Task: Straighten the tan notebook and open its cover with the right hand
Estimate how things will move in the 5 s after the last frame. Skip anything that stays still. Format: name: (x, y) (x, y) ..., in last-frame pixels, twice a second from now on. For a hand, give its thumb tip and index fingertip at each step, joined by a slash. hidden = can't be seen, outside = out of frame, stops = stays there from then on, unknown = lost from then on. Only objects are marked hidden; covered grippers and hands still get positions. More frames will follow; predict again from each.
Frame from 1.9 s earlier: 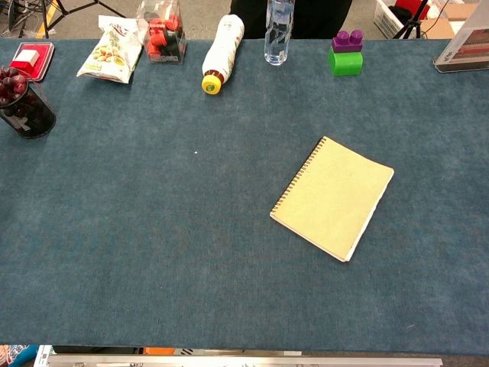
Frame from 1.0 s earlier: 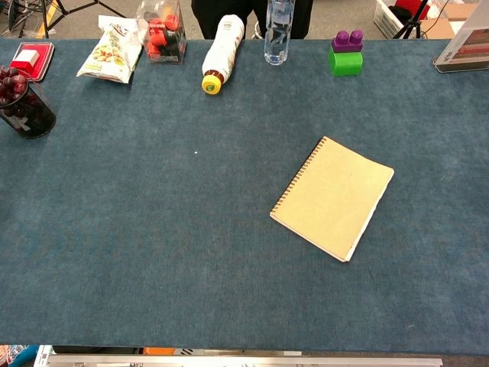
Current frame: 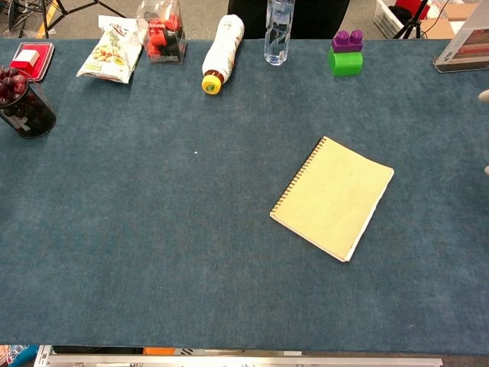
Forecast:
white and black robot hand: (485, 171)/(479, 97) (445, 196)/(422, 136) (400, 168)/(368, 147) (374, 174)/(337, 163) (358, 181)/(315, 177) (350, 185)/(304, 182) (338, 185)/(293, 182) (327, 191)/(285, 189) (321, 193)/(280, 192) (317, 194)/(277, 193) (319, 198)/(279, 197)

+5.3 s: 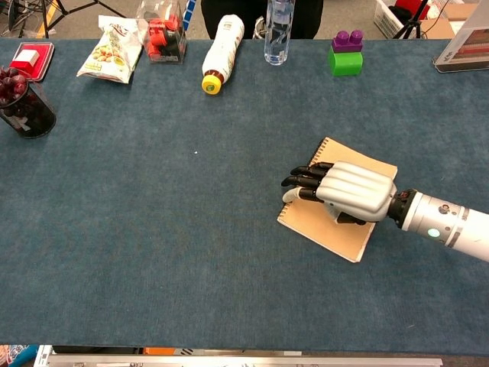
tan spiral notebook: (339, 198) (352, 203) (358, 210) (371, 213) stops
white and black robot hand: (325, 202)/(284, 200) (338, 212)/(297, 210) (350, 228)/(308, 228) (367, 237)/(325, 237) (370, 229)/(329, 226) (397, 210)/(349, 190) (435, 195)/(378, 155) (446, 202)/(388, 159) (425, 215)/(370, 176) (418, 217)/(365, 180) (416, 216)/(364, 181)

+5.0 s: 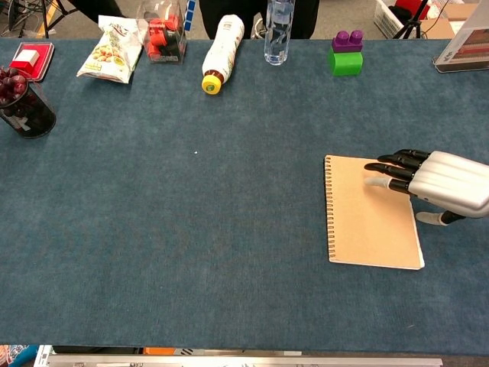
tan spiral notebook: (371, 213) (371, 213) (367, 212) (358, 209) (352, 209) (355, 210) (388, 220) (411, 230) (409, 230) (398, 227) (369, 225)
white and black robot hand: (416, 216)/(364, 181) (414, 216)/(362, 181) (409, 214)/(357, 180) (399, 207)/(353, 177) (392, 201)/(362, 189) (396, 200)/(372, 193) (427, 195)/(408, 192) (435, 192)/(422, 192) (414, 185)/(388, 160) (388, 177)/(347, 122) (361, 170)/(329, 112)

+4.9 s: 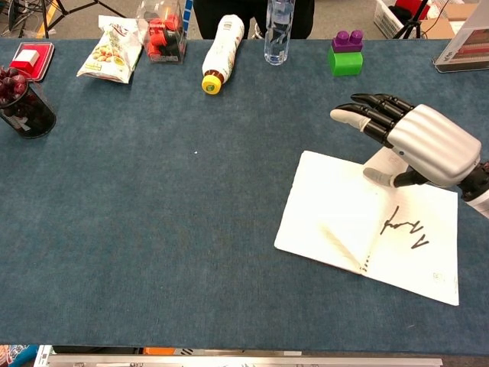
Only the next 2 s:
white and black robot hand: (364, 171)/(331, 114) (343, 164)/(313, 102) (353, 156)/(324, 92) (440, 149)/(427, 83) outside

